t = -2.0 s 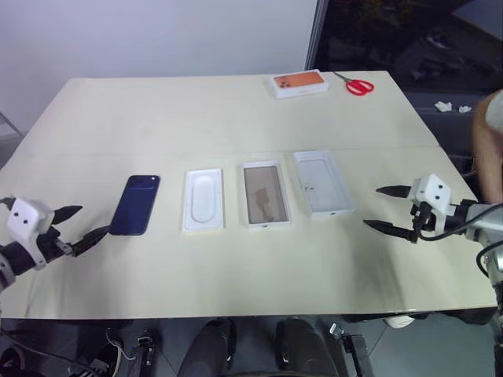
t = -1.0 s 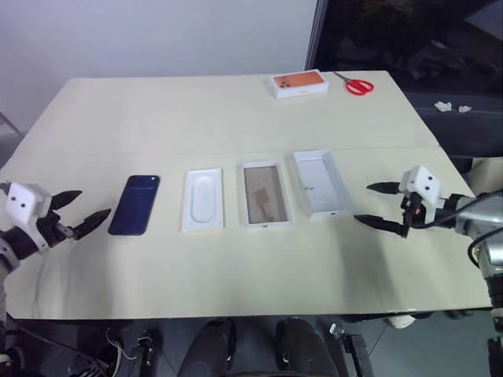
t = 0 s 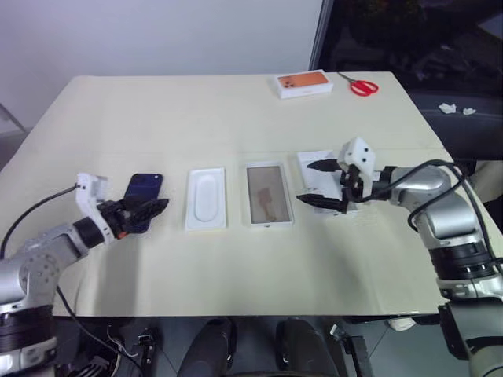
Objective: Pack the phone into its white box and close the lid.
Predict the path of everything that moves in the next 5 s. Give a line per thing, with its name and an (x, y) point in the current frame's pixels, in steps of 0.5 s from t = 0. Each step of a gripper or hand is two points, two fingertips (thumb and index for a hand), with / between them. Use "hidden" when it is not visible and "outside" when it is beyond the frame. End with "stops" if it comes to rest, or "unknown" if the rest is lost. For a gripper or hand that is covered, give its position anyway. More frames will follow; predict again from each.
white moulded insert tray: (204, 200) (204, 200) (204, 200) (211, 197) (212, 185) (196, 168) (198, 170) (205, 167) (236, 182) (259, 204) (262, 211)
white box base with brown interior: (265, 194) (265, 194) (265, 194) (265, 194) (265, 194) (265, 194) (270, 196) (262, 213) stops
left gripper: (148, 197)/(169, 200) (170, 194)/(180, 199) (191, 190)/(191, 198) (206, 191)/(201, 197) (199, 192)/(196, 196) (182, 177)/(181, 181) (184, 177)/(182, 182) (192, 175)/(189, 180) (220, 188)/(218, 192) (240, 204)/(238, 208) (233, 197)/(228, 205)
right gripper: (307, 166)/(296, 196) (302, 166)/(292, 197) (298, 166)/(287, 198) (296, 167)/(285, 199) (289, 177)/(280, 210) (271, 202)/(266, 235) (270, 222)/(266, 229) (260, 237)/(260, 249) (289, 195)/(287, 227) (302, 190)/(297, 220) (288, 188)/(283, 214)

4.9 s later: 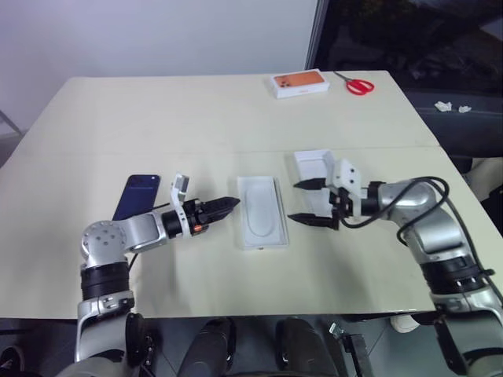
dark blue phone: (134, 205) (134, 205) (134, 205) (134, 205) (134, 205) (138, 206) (164, 212) (181, 212) (184, 208) (183, 207) (180, 206)
left gripper: (240, 200)/(234, 208) (201, 187)/(205, 190) (175, 176)/(187, 180) (147, 182)/(154, 190) (129, 193)/(126, 201) (134, 198)/(124, 207) (157, 209)/(148, 217) (176, 211)/(165, 217) (191, 212)/(181, 219) (190, 220)/(185, 225) (187, 218)/(184, 223)
right gripper: (293, 185)/(287, 216) (268, 197)/(266, 208) (256, 208)/(256, 212) (233, 194)/(232, 196) (197, 188)/(196, 191) (186, 193)/(186, 197) (192, 202)/(192, 205) (197, 207)/(197, 210) (199, 207)/(199, 210) (200, 207)/(200, 210) (209, 201)/(209, 204)

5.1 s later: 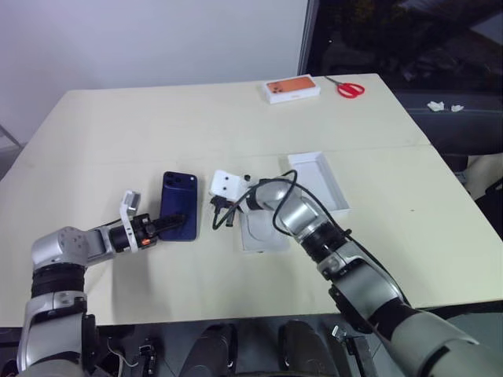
dark blue phone: (179, 206) (200, 205) (207, 202) (201, 197) (196, 193) (193, 188) (191, 191) (197, 192) (213, 199) (221, 197) (227, 201)
white moulded insert tray: (266, 213) (266, 213) (266, 213) (266, 213) (266, 213) (246, 207) (233, 203) stops
white box base with brown interior: (265, 214) (265, 214) (265, 214) (265, 214) (265, 214) (246, 209) (233, 204) stops
left gripper: (186, 218)/(183, 222) (208, 216)/(205, 221) (216, 212)/(213, 217) (210, 208)/(207, 212) (205, 204)/(202, 209) (203, 199)/(200, 203) (200, 202)/(197, 207) (207, 203)/(204, 207) (222, 205)/(219, 209) (233, 192)/(227, 200) (233, 199)/(225, 206)
right gripper: (211, 200)/(211, 203) (248, 208)/(248, 211) (268, 219)/(267, 231) (265, 229)/(264, 242) (262, 237)/(262, 251) (240, 231)/(240, 244) (226, 225)/(225, 239) (237, 199)/(234, 221) (268, 184)/(261, 214) (271, 182)/(264, 214) (266, 184)/(259, 215)

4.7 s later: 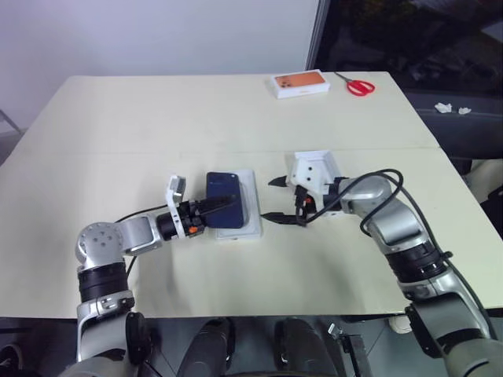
dark blue phone: (224, 200) (230, 202) (235, 204) (237, 204) (240, 204) (255, 205) (278, 209) (278, 209) stops
white moulded insert tray: (237, 203) (237, 203) (237, 203) (237, 203) (240, 203) (255, 205) (278, 210) stops
white box base with brown interior: (237, 205) (237, 205) (237, 205) (237, 205) (240, 205) (255, 207) (278, 211) stops
white box lid with blue phone picture: (323, 184) (323, 184) (323, 184) (323, 184) (323, 184) (327, 184) (335, 185) (332, 183) stops
left gripper: (237, 198)/(228, 206) (231, 199)/(223, 206) (225, 200)/(218, 207) (212, 201)/(206, 208) (210, 201)/(207, 205) (234, 200)/(232, 204) (258, 202)/(256, 206) (247, 202)/(246, 205) (215, 186)/(223, 194) (198, 174)/(217, 193) (204, 193)/(218, 219)
right gripper: (267, 184)/(260, 215) (265, 184)/(258, 215) (263, 184)/(256, 215) (263, 185)/(258, 206) (264, 191)/(263, 195) (276, 197)/(276, 200) (301, 201)/(301, 204) (306, 196)/(305, 202) (313, 185)/(307, 202) (315, 183)/(304, 207) (313, 194)/(304, 207)
human hand: outside outside (500, 101)/(491, 108) (501, 100)/(496, 106) outside outside outside outside (501, 118)/(497, 126) (500, 118)/(496, 126) (498, 115)/(493, 125)

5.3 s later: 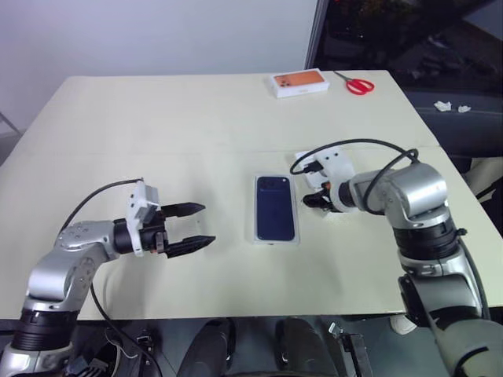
white box lid with blue phone picture: (329, 181) (321, 180) (270, 142) (228, 153) (229, 187) (229, 196) (239, 196) (256, 202) (258, 202) (264, 202) (272, 202)
left gripper: (206, 207)/(216, 237) (205, 202)/(217, 232) (195, 187)/(210, 215) (176, 170)/(193, 195) (181, 174)/(198, 196) (201, 193)/(208, 203) (231, 196)/(232, 200) (241, 200)/(242, 203) (226, 199)/(226, 203) (241, 208)/(241, 212) (250, 211)/(250, 215)
right gripper: (308, 196)/(303, 200) (310, 199)/(306, 203) (264, 160)/(263, 164) (224, 167)/(228, 172) (224, 195)/(229, 201) (226, 197)/(236, 210) (280, 173)/(286, 180) (301, 171)/(292, 186) (292, 181)/(291, 184) (293, 190)/(293, 193) (298, 199)/(297, 202)

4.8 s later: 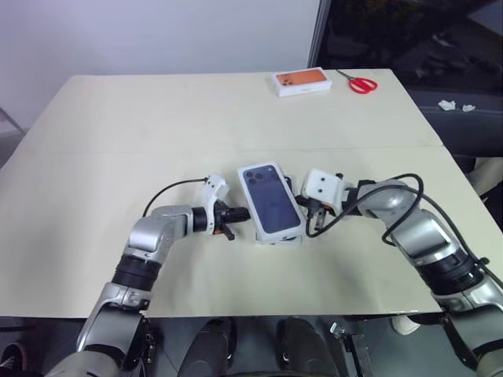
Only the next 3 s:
white box lid with blue phone picture: (272, 202) (273, 203) (274, 203) (283, 206) (284, 208) stops
left gripper: (250, 212)/(250, 216) (250, 209)/(250, 213) (249, 207)/(249, 210) (258, 207)/(258, 210) (260, 208)/(260, 211) (260, 210)/(260, 214) (252, 217)/(252, 220)
right gripper: (296, 197)/(296, 200) (299, 202)/(299, 205) (303, 207)/(303, 210) (310, 204)/(309, 207) (308, 209)/(307, 212) (303, 216)/(303, 220) (297, 221)/(297, 224)

